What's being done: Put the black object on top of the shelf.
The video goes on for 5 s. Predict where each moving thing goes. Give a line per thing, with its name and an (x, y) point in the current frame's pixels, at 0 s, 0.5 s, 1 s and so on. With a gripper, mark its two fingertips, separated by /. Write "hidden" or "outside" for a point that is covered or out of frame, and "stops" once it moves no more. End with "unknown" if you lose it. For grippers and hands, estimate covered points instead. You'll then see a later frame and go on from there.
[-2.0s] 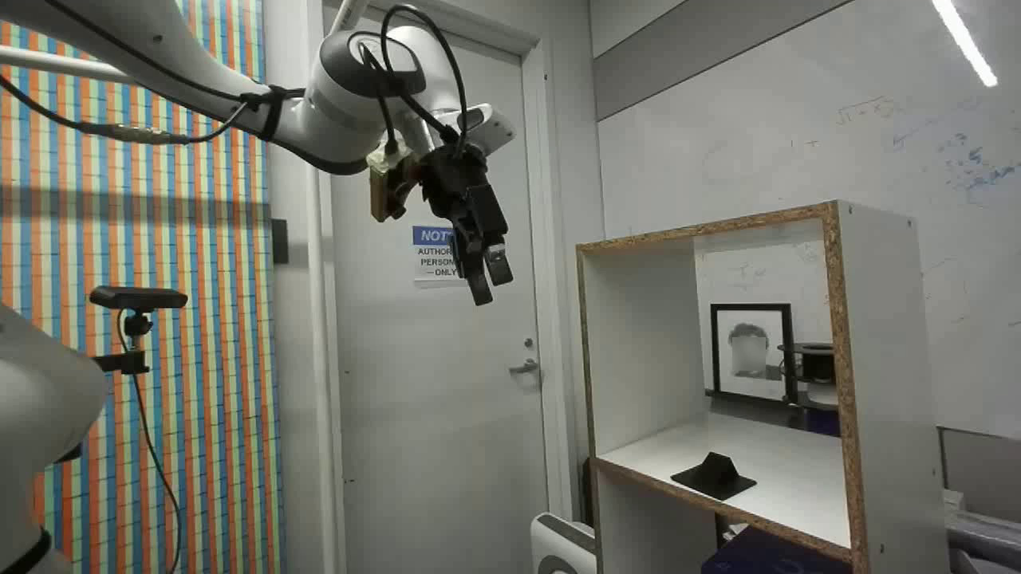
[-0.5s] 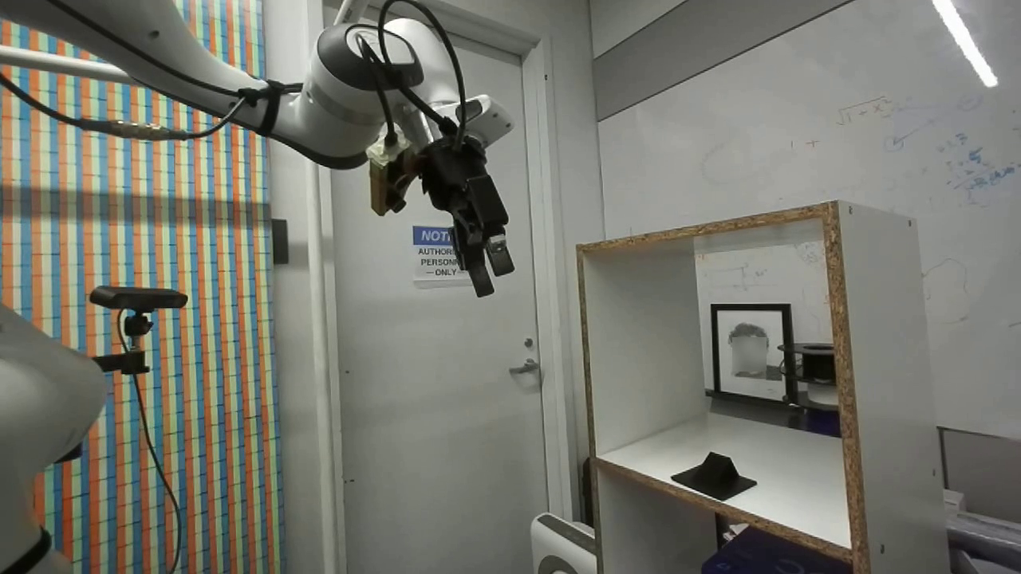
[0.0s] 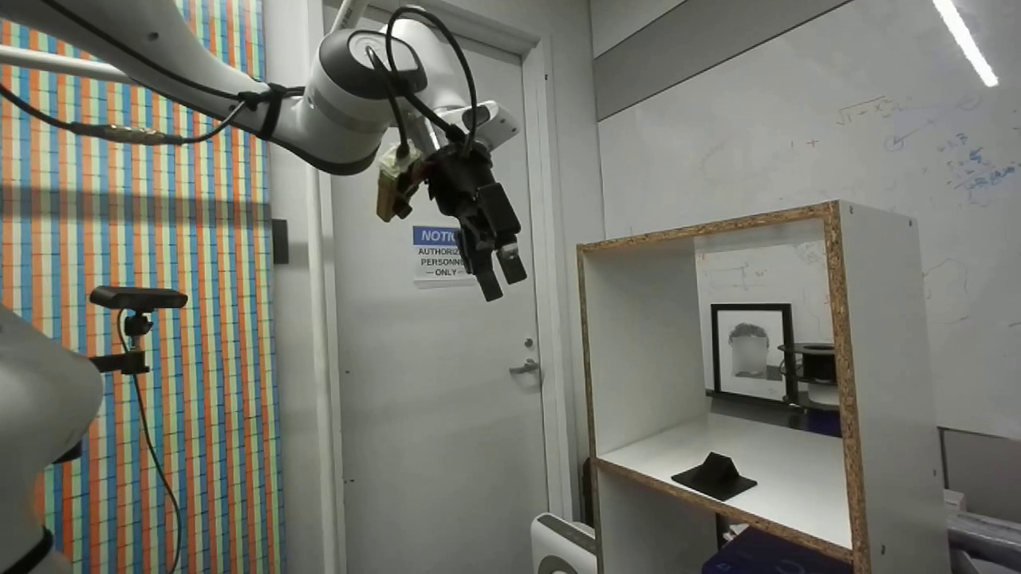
gripper: (520, 279)/(498, 298) (606, 331)/(558, 336) (629, 412)/(566, 396) (685, 460)/(624, 432) (720, 481)/(661, 449) (755, 489)/(695, 458) (768, 493)/(717, 463) (772, 491)/(720, 458) (780, 494)/(733, 458) (776, 479)/(730, 448) (747, 460)/(700, 436)

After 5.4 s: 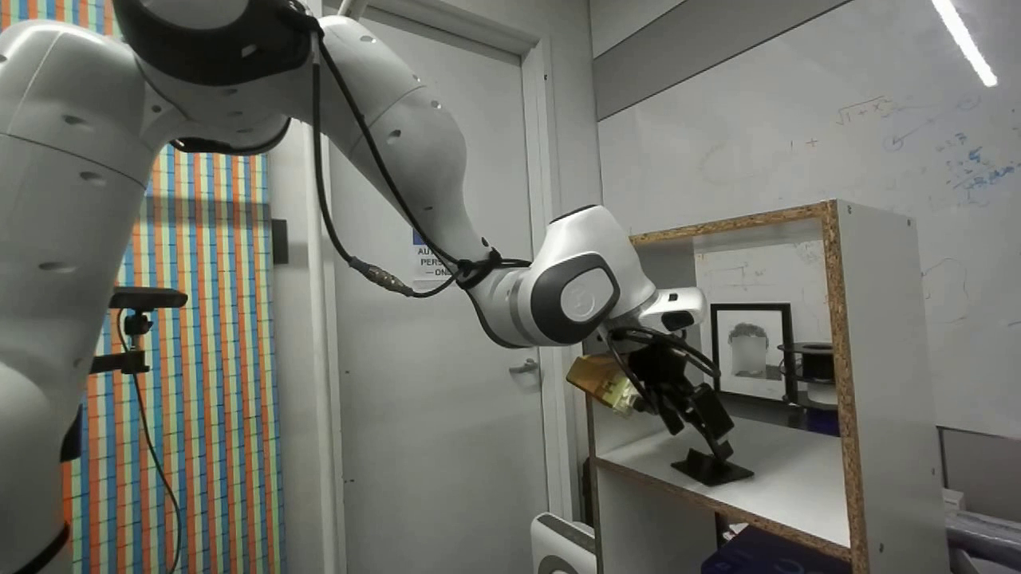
black plastic mount with flat base: (712, 466) (712, 466) (714, 465) (709, 460) (689, 448) (642, 410) (614, 296) (653, 190) (714, 163) (724, 216) (723, 218)
gripper: (725, 456)/(679, 433) (732, 467)/(684, 441) (735, 478)/(690, 452) (738, 474)/(702, 454) (732, 464)/(698, 444) (647, 429)/(620, 414) (614, 299)/(592, 297) (663, 152)/(638, 167) (733, 156)/(702, 167) (747, 204)/(711, 208) (717, 201)/(680, 204)

